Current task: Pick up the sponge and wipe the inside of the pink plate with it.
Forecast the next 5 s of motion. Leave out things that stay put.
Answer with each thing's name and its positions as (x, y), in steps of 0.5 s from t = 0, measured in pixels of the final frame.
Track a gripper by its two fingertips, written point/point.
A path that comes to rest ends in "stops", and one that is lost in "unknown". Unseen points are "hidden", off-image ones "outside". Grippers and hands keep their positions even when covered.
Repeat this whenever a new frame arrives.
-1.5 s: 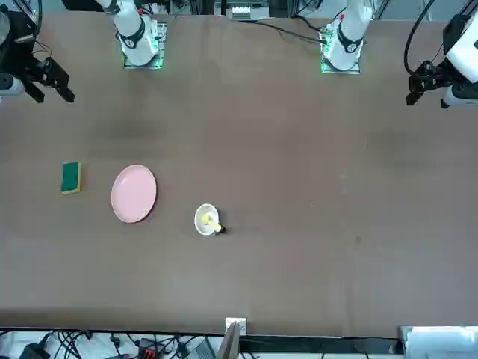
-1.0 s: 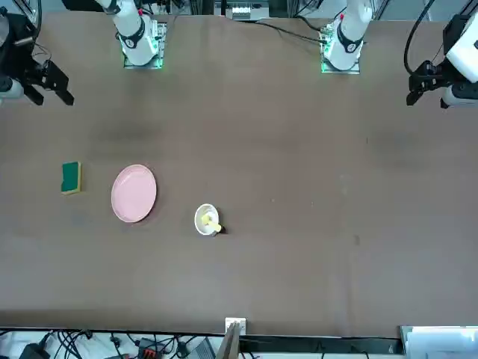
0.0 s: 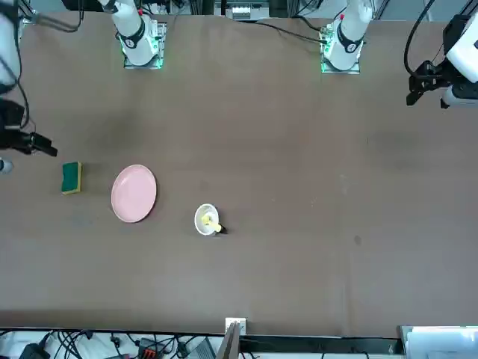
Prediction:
green and yellow sponge: (71, 178) (71, 178) (71, 178) (71, 178) (71, 178) (70, 179) (69, 181) (76, 182) (99, 187) (123, 192) (132, 194)
left gripper: (56, 155)/(30, 153) (64, 162)/(44, 160) (71, 168)/(58, 167) (78, 174)/(70, 173) (82, 177)/(76, 175) (82, 179)/(78, 177) (81, 180)/(77, 179) (88, 182)/(84, 181) (111, 188)/(107, 186) (133, 193)/(130, 192) (142, 195)/(138, 194)

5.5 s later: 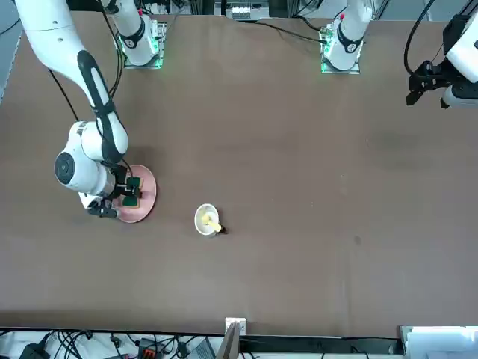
green and yellow sponge: (131, 192) (131, 189) (123, 186) (122, 187) (128, 193) (135, 196) (140, 192) (139, 185) (132, 183) (124, 185) (127, 194)
left gripper: (141, 194)/(137, 192) (140, 191)/(136, 189) (133, 188)/(129, 186) (133, 188)/(129, 186) (138, 194)/(135, 193) (146, 197)/(142, 195) (151, 192)/(147, 191) (150, 186)/(146, 184) (141, 185)/(137, 183) (133, 187)/(130, 185) (137, 194)/(133, 193)

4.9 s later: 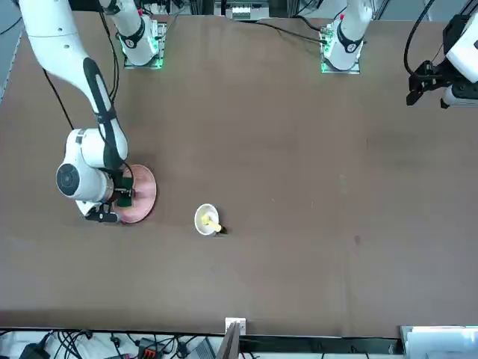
green and yellow sponge: (125, 192) (134, 198) (142, 200) (143, 188) (138, 182) (130, 182) (126, 187) (127, 193) (130, 197) (128, 196) (110, 182)
left gripper: (134, 193)/(131, 191) (144, 199)/(141, 197) (152, 201)/(149, 200) (153, 192)/(149, 190) (147, 187)/(143, 185) (142, 187)/(137, 185) (139, 191)/(134, 189) (138, 196)/(134, 194) (141, 200)/(137, 198) (139, 198)/(135, 197) (121, 186)/(116, 185)

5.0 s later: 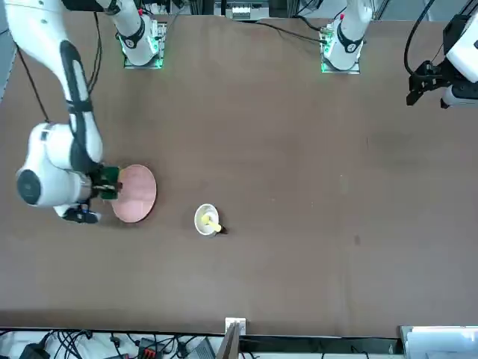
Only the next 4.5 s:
green and yellow sponge: (110, 182) (89, 177) (78, 174) (75, 172) (78, 173) stops
left gripper: (121, 186)/(116, 185) (99, 179)/(95, 178) (90, 174)/(85, 174) (87, 171)/(82, 172) (88, 171)/(82, 173) (84, 174)/(76, 174) (71, 179)/(61, 177) (65, 185)/(40, 182) (58, 168)/(28, 166) (50, 138)/(18, 141)

